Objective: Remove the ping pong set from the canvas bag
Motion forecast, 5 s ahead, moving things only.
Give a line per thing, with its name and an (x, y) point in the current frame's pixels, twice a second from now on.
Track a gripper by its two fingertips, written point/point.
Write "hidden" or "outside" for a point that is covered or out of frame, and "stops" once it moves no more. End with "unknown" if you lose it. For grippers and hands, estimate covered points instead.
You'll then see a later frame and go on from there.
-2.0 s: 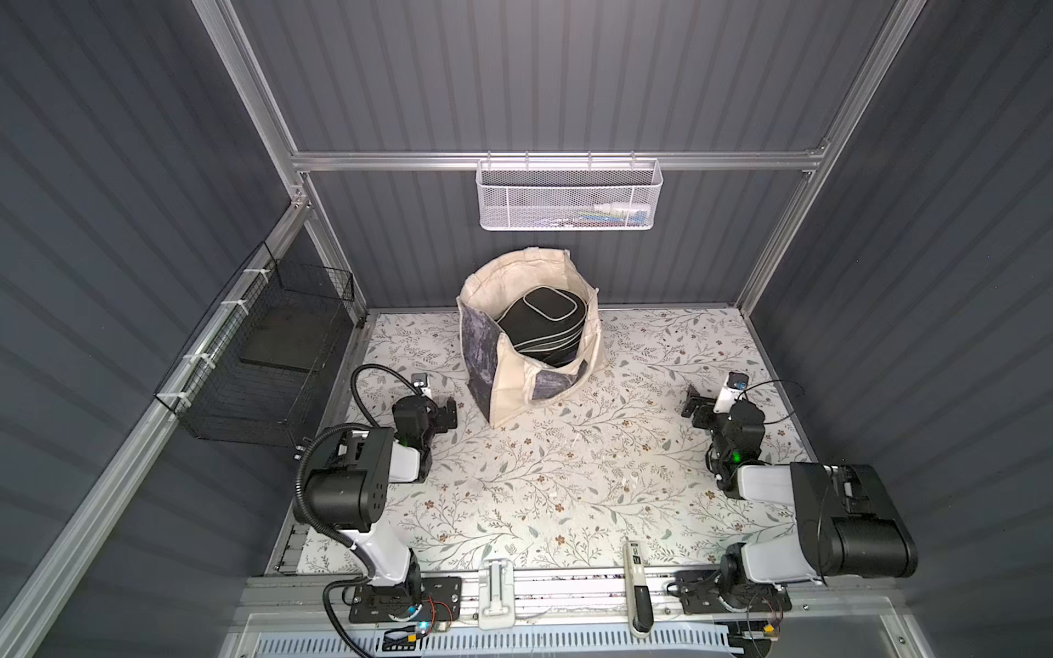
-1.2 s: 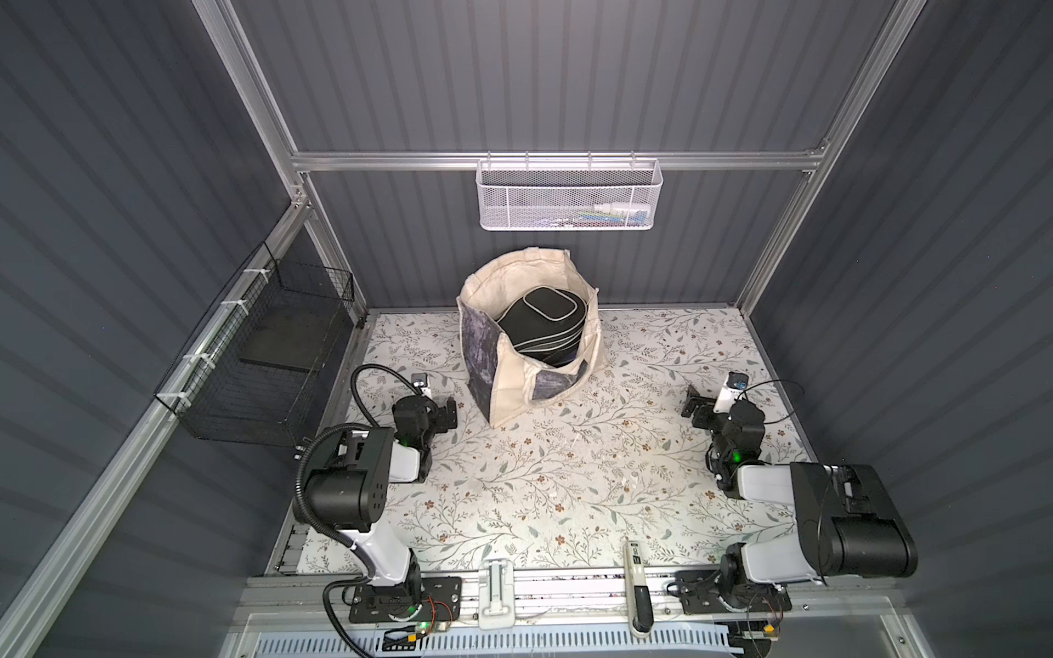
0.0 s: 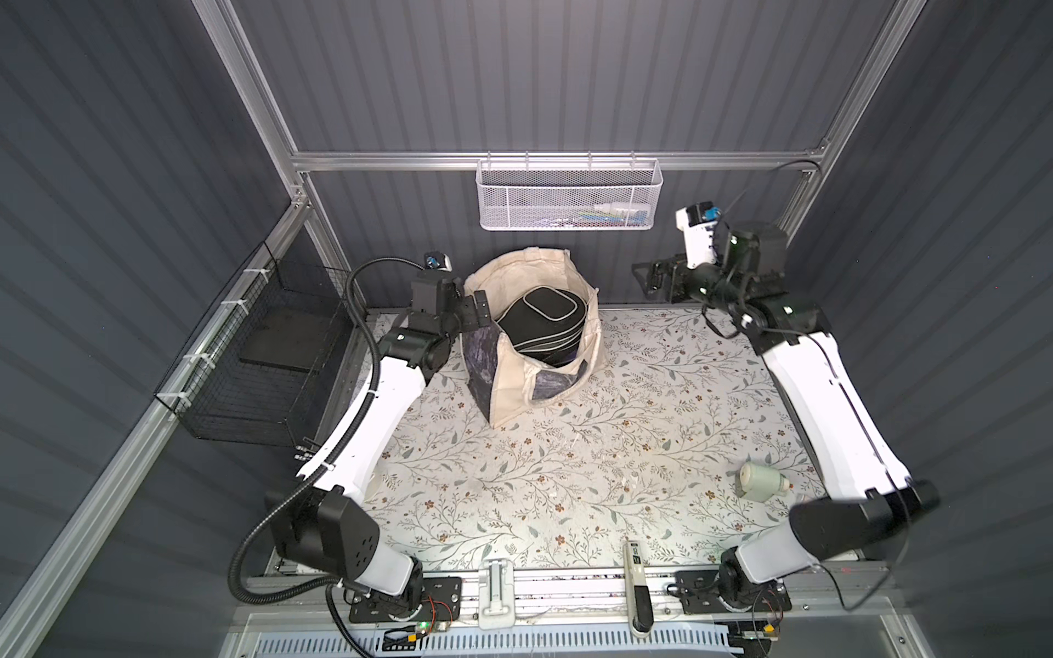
cream canvas tote bag: (526, 334) (526, 334) (533, 336) (557, 362) (560, 388) (561, 393) (568, 388) (573, 380) stops
black paddle case with white piping: (543, 327) (543, 327) (546, 327) (563, 356) (567, 381) (568, 387) (572, 384) (565, 369) stops
robot's left gripper: (436, 306)/(480, 299) (465, 316)/(500, 308) (482, 318)/(485, 317) (493, 335)/(495, 335) (470, 349)/(500, 351) (479, 306)/(519, 316) (504, 332)/(506, 333) (513, 364)/(515, 364) (489, 308)/(532, 323) (526, 294)/(554, 323) (549, 274)/(567, 311)
robot's right gripper: (635, 268)/(674, 257) (580, 285)/(611, 278) (597, 296)/(598, 295) (642, 365)/(643, 364) (641, 404)/(650, 402) (626, 410)/(654, 405) (634, 383)/(635, 383) (613, 314)/(613, 314) (609, 289)/(646, 282) (613, 380)/(651, 384) (605, 371)/(637, 393)

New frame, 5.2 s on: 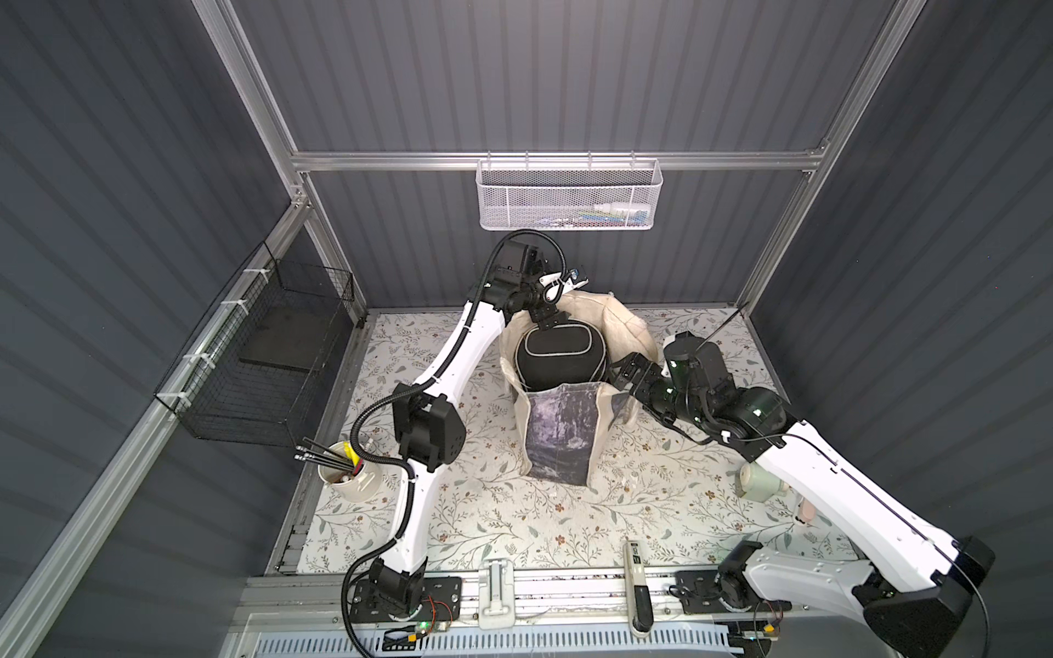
black paddle case with white piping: (563, 364) (563, 362) (567, 373) (565, 382) (567, 383) (570, 385) (572, 388) (574, 391) (578, 398) (582, 406) (579, 411)
robot's left gripper: (555, 277)/(569, 314) (562, 300)/(563, 302) (530, 327)/(531, 329) (505, 371)/(508, 372) (492, 330)/(533, 346) (518, 346)/(520, 347) (490, 349)/(517, 361) (523, 311)/(554, 329) (549, 332)/(550, 333) stops
robot's right gripper: (608, 368)/(637, 392) (618, 375)/(619, 375) (646, 341)/(648, 341) (626, 325)/(629, 325) (641, 323)/(684, 318) (620, 355)/(646, 356) (652, 354)/(654, 354) (652, 360)/(653, 360) (652, 362)/(653, 361) (617, 386)/(648, 352) (576, 398)/(593, 367)

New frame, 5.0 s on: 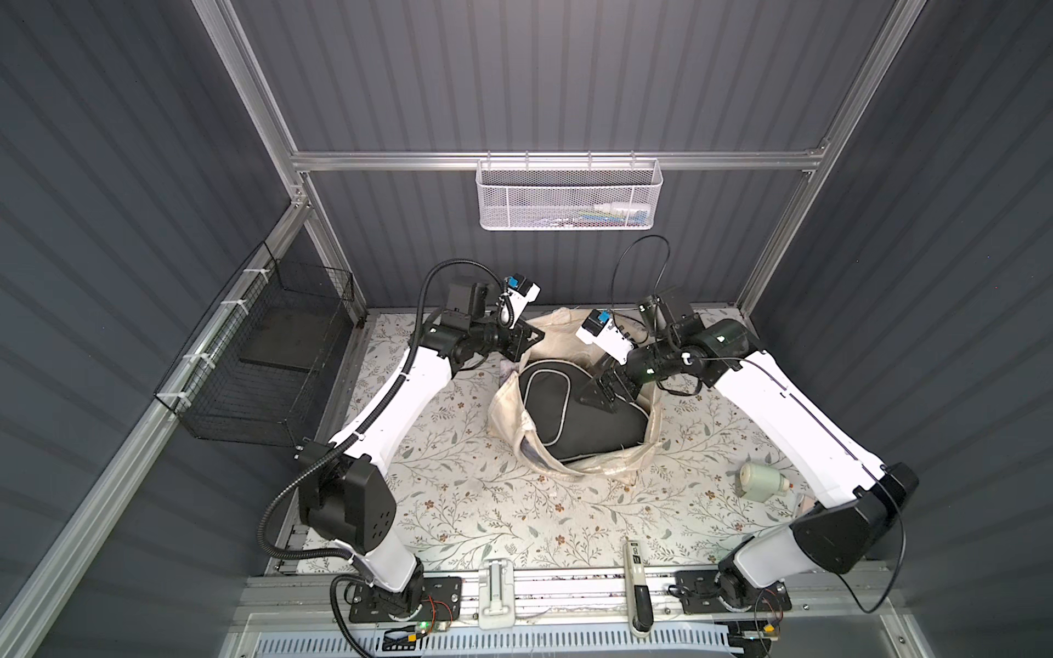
black paddle case with white piping: (579, 411) (578, 418) (577, 419) (585, 406) (603, 368) (622, 330) (644, 327) (668, 332) (691, 338) (706, 339) (715, 341)
robot's left gripper: (543, 334)/(545, 335) (543, 341)/(545, 342) (545, 341)/(547, 342) (545, 340)/(547, 341) (531, 337)/(533, 338) (523, 344)/(525, 345) (526, 347)/(528, 347) (528, 347)/(530, 348) (530, 347)/(532, 348) (534, 347)/(536, 348) (539, 342)/(541, 343)
robot's right gripper: (576, 398)/(593, 367) (568, 389)/(582, 369) (562, 388)/(577, 371) (568, 389)/(569, 387) (585, 366)/(586, 364) (630, 303)/(631, 302) (729, 255)/(731, 254) (737, 309)/(739, 309) (714, 317)/(715, 317) (738, 311)/(739, 312) (744, 320)/(745, 321)

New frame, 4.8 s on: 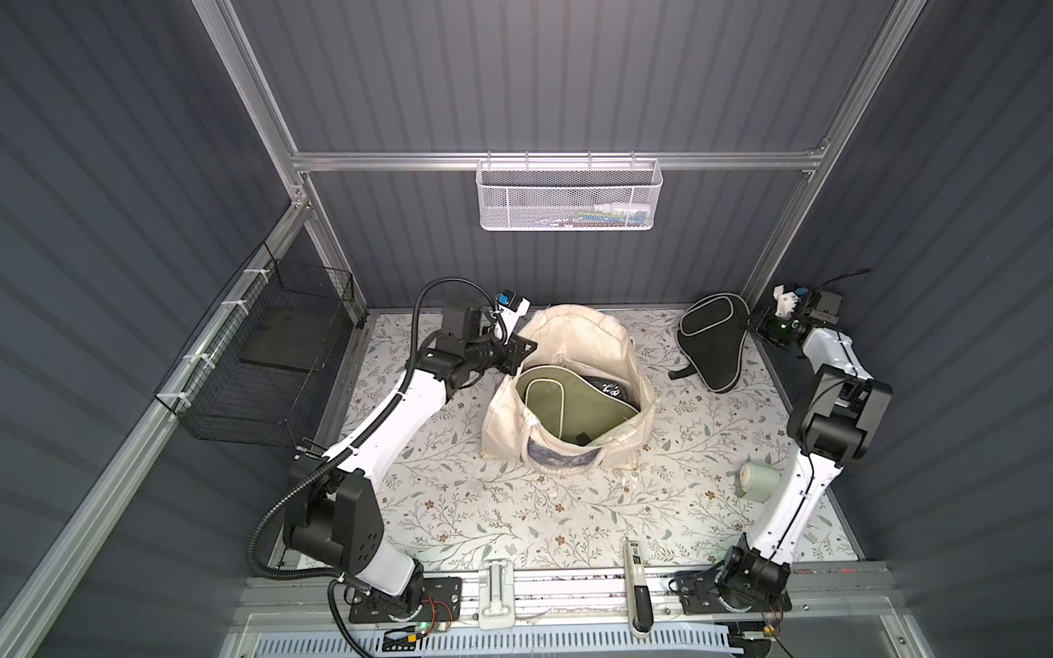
olive green paddle case: (571, 406) (572, 406) (573, 406) (573, 406) (573, 414) (574, 418) (576, 424) (571, 423) (569, 423) (573, 405) (589, 362)
robot's right gripper: (741, 318)/(742, 319) (747, 327)/(748, 328) (743, 330)/(751, 334) (738, 304)/(769, 315) (657, 339)/(691, 334) (613, 394)/(641, 363) (563, 404)/(589, 380) (557, 400)/(576, 382) (564, 391)/(566, 389) (583, 376)/(584, 376) (618, 340)/(619, 340)

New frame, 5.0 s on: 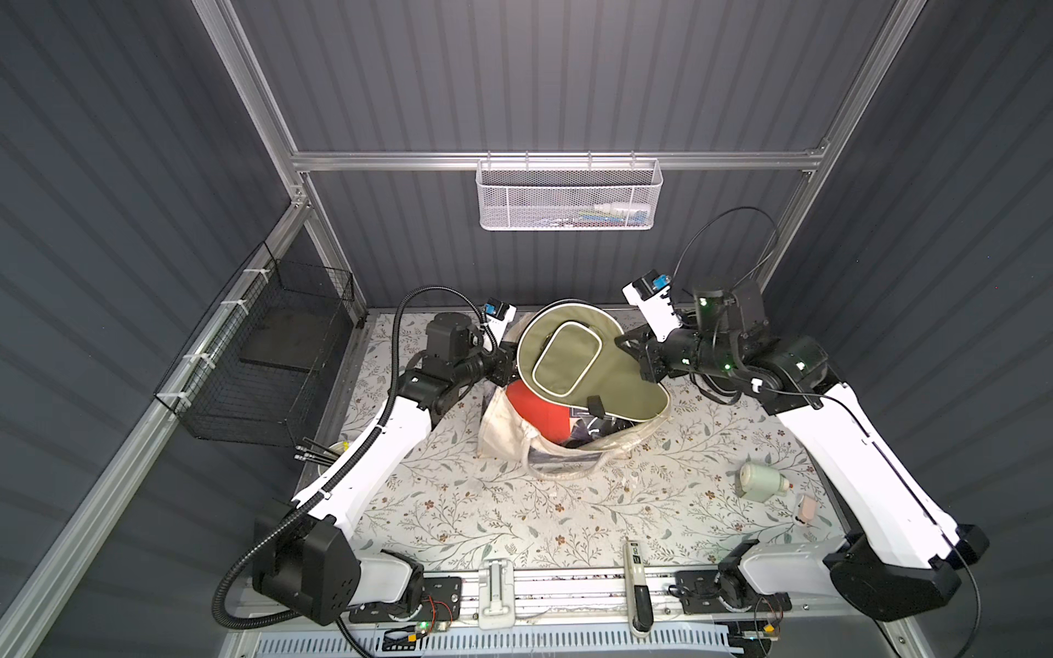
olive green paddle case: (589, 362) (632, 334) (701, 334) (709, 392) (688, 421) (694, 447) (699, 457) (702, 456) (699, 448) stops
robot's right gripper: (618, 340)/(619, 340) (672, 309)/(673, 309) (736, 311)/(737, 310) (744, 371)/(745, 371) (718, 399)/(719, 399) (727, 425)/(727, 426) (737, 446)/(738, 447) (742, 447)/(742, 448) (734, 435)/(734, 436) (729, 429)/(741, 441) (709, 374)/(746, 392)

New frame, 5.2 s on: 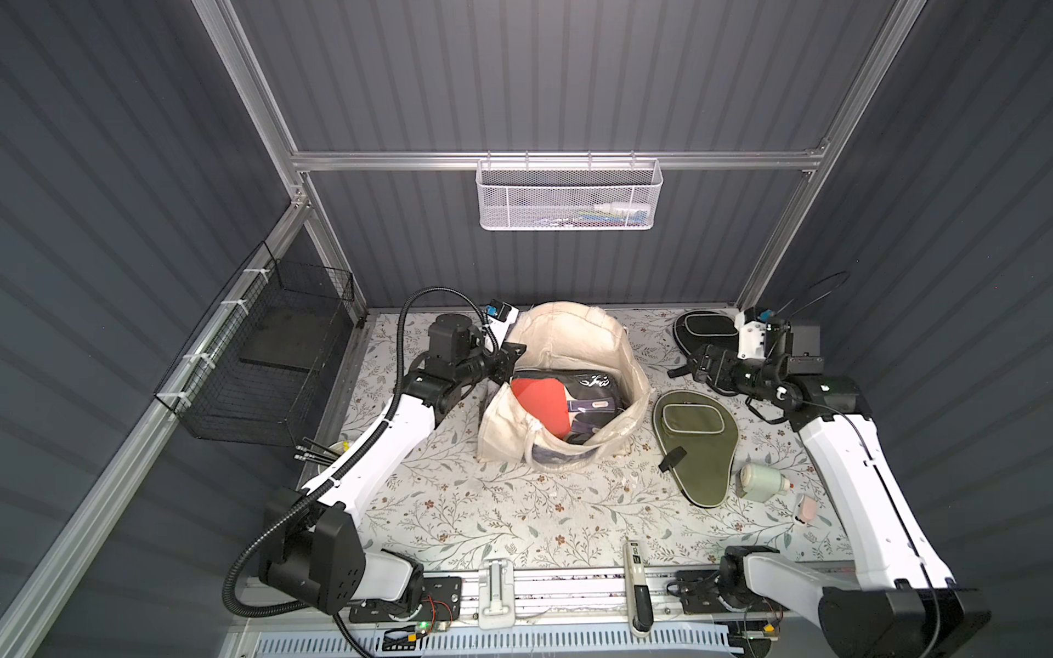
red ping pong paddles in clear case: (564, 406) (574, 408) (568, 409) (564, 409) (562, 407) (561, 405) (557, 417) (561, 409) (568, 394) (579, 373) (584, 360)
robot's right gripper: (690, 358)/(730, 367) (616, 376)/(649, 351) (557, 400)/(583, 373) (540, 391)/(563, 363) (529, 390)/(548, 362) (530, 390)/(546, 365) (546, 383)/(546, 382) (552, 379)/(553, 378) (569, 363)/(570, 362) (583, 348)/(583, 347) (597, 318)/(598, 317)

